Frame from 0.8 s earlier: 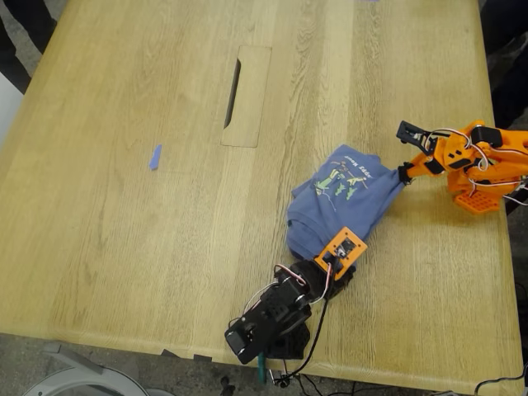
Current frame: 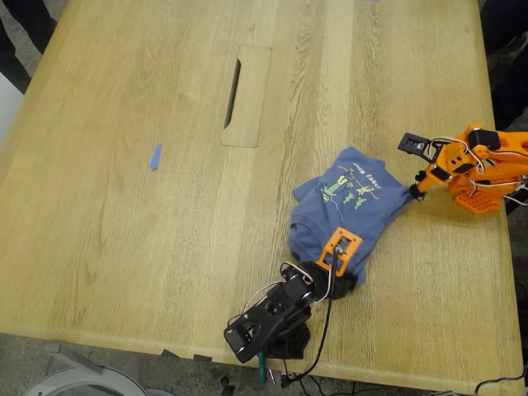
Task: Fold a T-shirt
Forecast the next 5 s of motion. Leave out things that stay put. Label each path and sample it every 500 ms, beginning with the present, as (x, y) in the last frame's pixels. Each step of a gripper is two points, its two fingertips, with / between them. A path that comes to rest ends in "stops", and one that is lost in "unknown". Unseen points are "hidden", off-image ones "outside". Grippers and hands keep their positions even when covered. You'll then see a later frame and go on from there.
left gripper: (337, 277)/(342, 280) (335, 270)/(339, 273) (332, 263)/(337, 266) (335, 268)/(340, 271) (329, 266)/(349, 279) (319, 248)/(349, 266) (338, 240)/(345, 245) (314, 219)/(319, 221) (309, 222)/(314, 223) (294, 224)/(298, 224) (299, 221)/(304, 221)
right gripper: (412, 195)/(409, 191) (407, 188)/(403, 184) (402, 181)/(398, 177) (388, 177)/(383, 174) (377, 179)/(373, 175) (364, 186)/(360, 182) (352, 195)/(348, 191) (343, 203)/(340, 199) (349, 210)/(346, 206) (375, 205)/(372, 201) (375, 196)/(372, 192)

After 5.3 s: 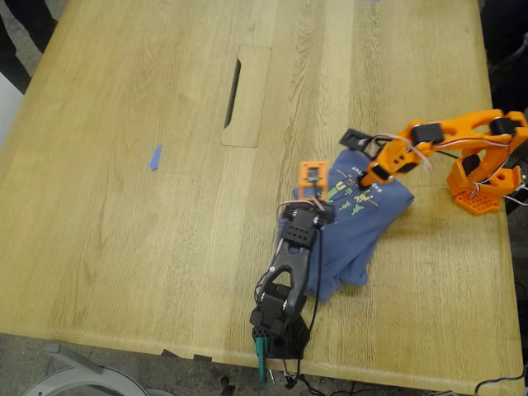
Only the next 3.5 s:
left gripper: (311, 217)/(316, 218) (329, 221)/(334, 223) (306, 219)/(311, 219) (262, 242)/(266, 240) (218, 264)/(221, 260) (208, 289)/(209, 284) (222, 302)/(222, 297) (230, 305)/(229, 300)
right gripper: (363, 188)/(360, 184) (346, 210)/(342, 205) (365, 208)/(361, 203) (396, 170)/(394, 165) (427, 133)/(426, 128) (461, 119)/(463, 115) (478, 128)/(481, 126) (482, 133)/(486, 132)

